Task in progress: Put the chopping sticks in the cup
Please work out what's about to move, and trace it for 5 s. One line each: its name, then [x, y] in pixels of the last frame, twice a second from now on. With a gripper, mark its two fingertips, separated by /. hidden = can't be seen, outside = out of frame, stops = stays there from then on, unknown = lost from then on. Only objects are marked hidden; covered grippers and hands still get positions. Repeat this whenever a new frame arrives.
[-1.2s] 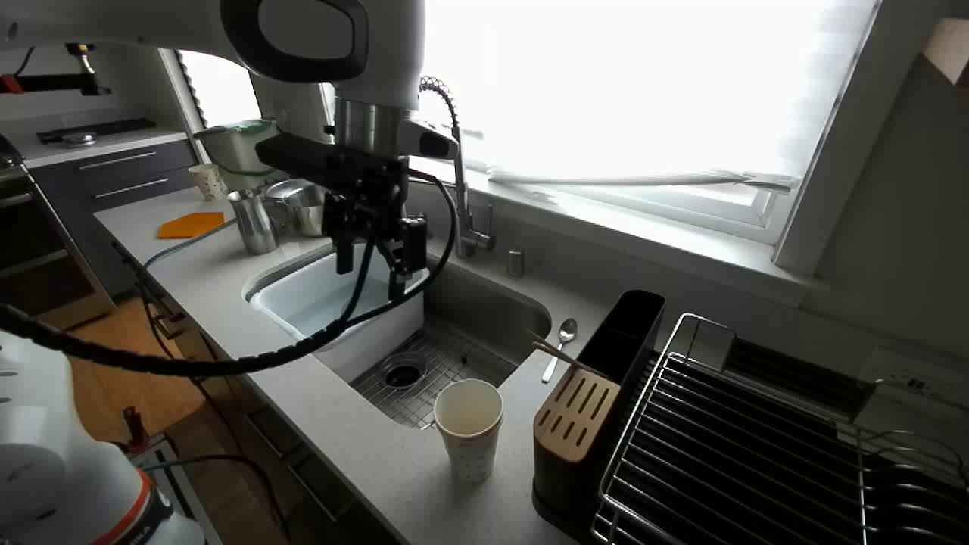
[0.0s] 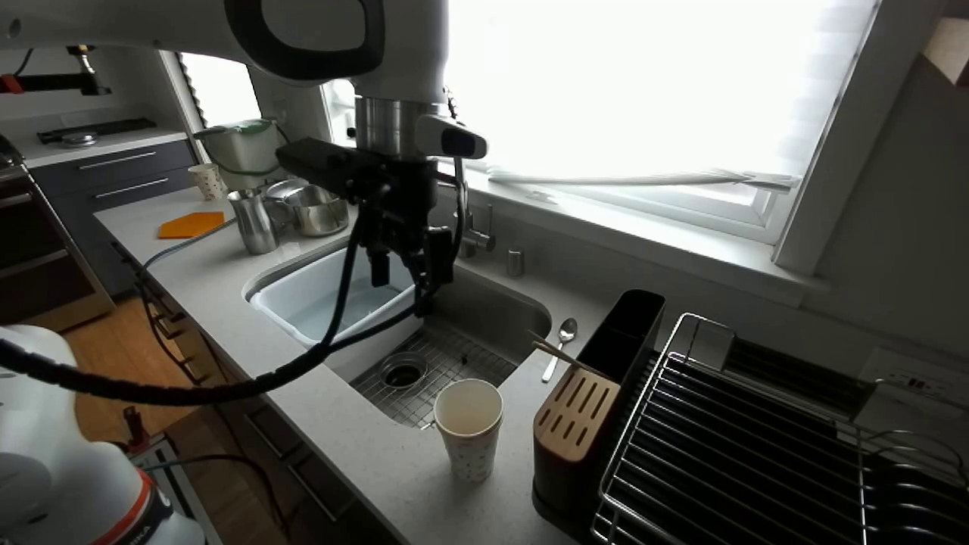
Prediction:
wooden chopsticks: [572, 362] [572, 362] [572, 362] [572, 362] [572, 362] [572, 362] [576, 363] [580, 357] [582, 345] [580, 319] [558, 289]
gripper: [423, 317]/[382, 289] [501, 343]/[461, 311] [522, 351]/[482, 315] [535, 364]/[490, 326] [563, 382]/[511, 339] [574, 379]/[530, 341] [557, 374]/[543, 361] [549, 370]/[544, 366] [542, 349]/[537, 345] [537, 314]/[532, 310] [519, 278]/[515, 275]

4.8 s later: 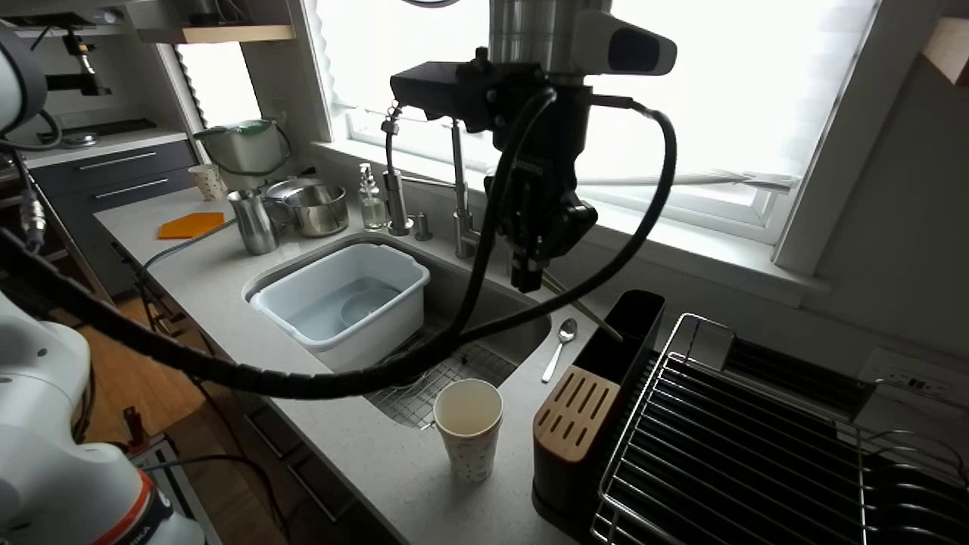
wooden chopsticks: [575, 303] [531, 269] [486, 282] [452, 303] [442, 333] [443, 363] [455, 381] [459, 401] [448, 431] stops
gripper: [528, 294]/[524, 291] [485, 253]/[481, 250] [414, 241]/[410, 238] [416, 284]/[412, 280] [401, 305]/[398, 300] [404, 340]/[400, 334] [427, 350]/[423, 345] [438, 362]/[428, 352] [458, 384]/[421, 344] [488, 374]/[437, 326] [500, 350]/[448, 306]

